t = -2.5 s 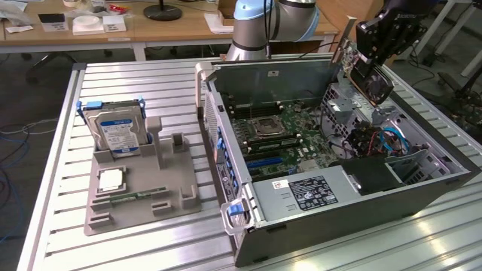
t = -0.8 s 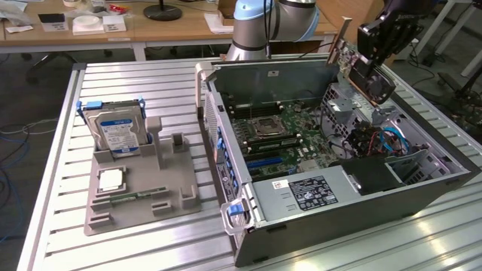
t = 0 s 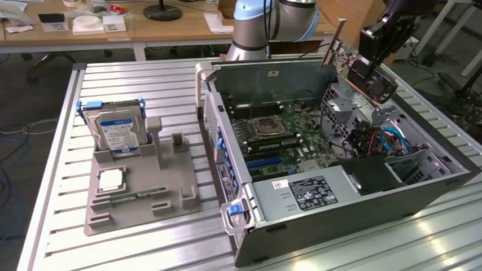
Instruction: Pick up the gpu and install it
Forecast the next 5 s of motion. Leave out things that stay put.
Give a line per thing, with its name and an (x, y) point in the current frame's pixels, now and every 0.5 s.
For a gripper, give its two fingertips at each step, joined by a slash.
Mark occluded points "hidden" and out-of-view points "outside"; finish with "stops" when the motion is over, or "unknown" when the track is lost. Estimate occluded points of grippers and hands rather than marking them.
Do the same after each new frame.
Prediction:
graphics card: (361, 69) (361, 69) (360, 70) (359, 70) (358, 70) (357, 71) (356, 71) (355, 72) (354, 73) stops

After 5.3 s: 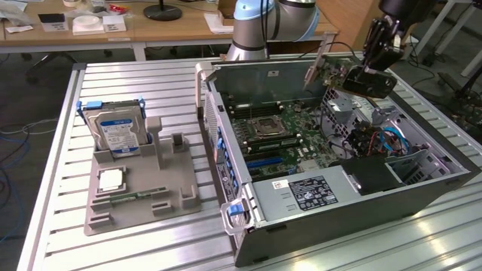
graphics card: (351, 75) (350, 76) (348, 77) (348, 78) (347, 78) (346, 79) (345, 80) (345, 81) (344, 82) stops
gripper: (360, 75)/(361, 80) (359, 76)/(361, 81) (358, 76)/(360, 81) (357, 77)/(360, 82) (357, 78)/(360, 83) (356, 78)/(360, 83) (356, 78)/(360, 83) (356, 79)/(360, 84) (356, 79)/(360, 84) (355, 80)/(360, 85) (351, 81)/(356, 86)

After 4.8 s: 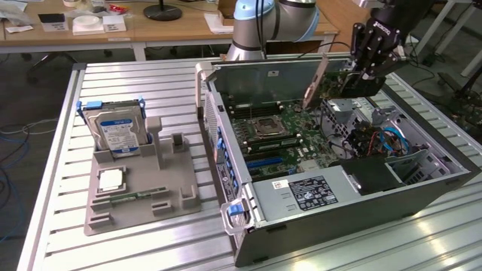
graphics card: (342, 83) (340, 84) (337, 85) (335, 86) (333, 88) (331, 89) (325, 90) (321, 92) (318, 93) (315, 95) (311, 96)
gripper: (353, 80)/(358, 86) (348, 81)/(353, 86) (347, 82)/(351, 87) (345, 84)/(349, 89) (343, 85)/(347, 91) (341, 86)/(346, 91) (337, 86)/(342, 92) (331, 87)/(336, 92) (329, 88)/(334, 93) (325, 89)/(329, 95) (322, 90)/(326, 96)

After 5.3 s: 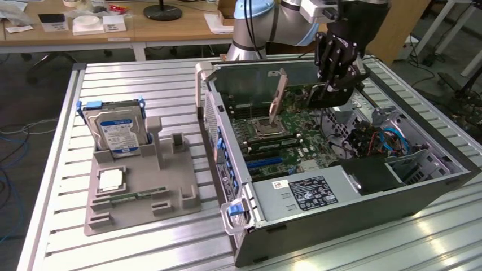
graphics card: (310, 97) (309, 98) (309, 98) (307, 99) (306, 100) (306, 101) (304, 102) (303, 104) (300, 107) (299, 110) (297, 113)
gripper: (320, 92)/(324, 97) (319, 92)/(324, 98) (319, 92)/(323, 98) (318, 93)/(322, 99) (317, 95)/(321, 101) (317, 95)/(321, 101) (316, 97)/(321, 103) (314, 99)/(318, 105) (312, 101)/(316, 107) (310, 105)/(314, 111) (308, 109)/(312, 115)

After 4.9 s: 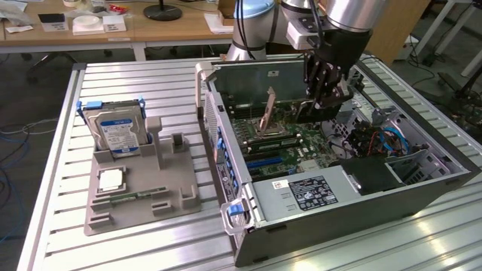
graphics card: (297, 113) (296, 116) (295, 117) (294, 117) (293, 118) (293, 118) (293, 119) (292, 120) (292, 121) stops
gripper: (309, 108)/(312, 114) (307, 111)/(311, 117) (307, 111)/(311, 117) (306, 112)/(309, 118) (304, 113)/(308, 119) (304, 113)/(308, 119) (303, 115)/(307, 121) stops

